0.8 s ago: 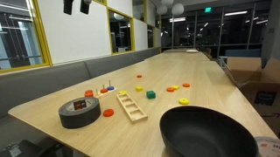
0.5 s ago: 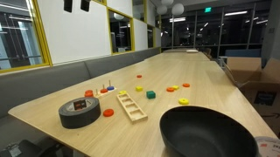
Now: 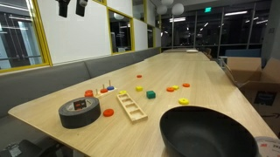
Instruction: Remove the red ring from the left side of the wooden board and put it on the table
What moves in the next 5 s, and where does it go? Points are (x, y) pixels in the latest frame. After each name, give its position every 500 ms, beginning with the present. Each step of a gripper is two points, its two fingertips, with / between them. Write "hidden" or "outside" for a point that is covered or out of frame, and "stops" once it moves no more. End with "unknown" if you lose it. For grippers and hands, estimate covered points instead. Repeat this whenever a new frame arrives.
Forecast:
gripper: (80, 16)/(64, 17) (71, 29)/(57, 30) (73, 47)/(60, 47) (78, 66)/(65, 65) (82, 82)/(70, 81) (88, 90)/(76, 88) (95, 94)/(84, 91) stops

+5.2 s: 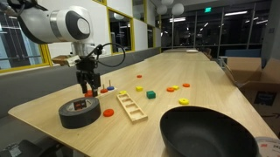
red ring: (89, 95) (89, 95) (90, 92) (81, 93) (72, 94) (64, 95) (66, 99) (68, 101) stops
gripper: (95, 96)/(85, 93) (93, 97)/(87, 95) (93, 94)/(88, 92) (88, 90)/(83, 88) (73, 93)/(67, 91) (68, 97)/(61, 95) (69, 100)/(62, 99) (72, 100)/(64, 99) (79, 92)/(65, 90) (87, 61)/(72, 62) (96, 24)/(77, 27)

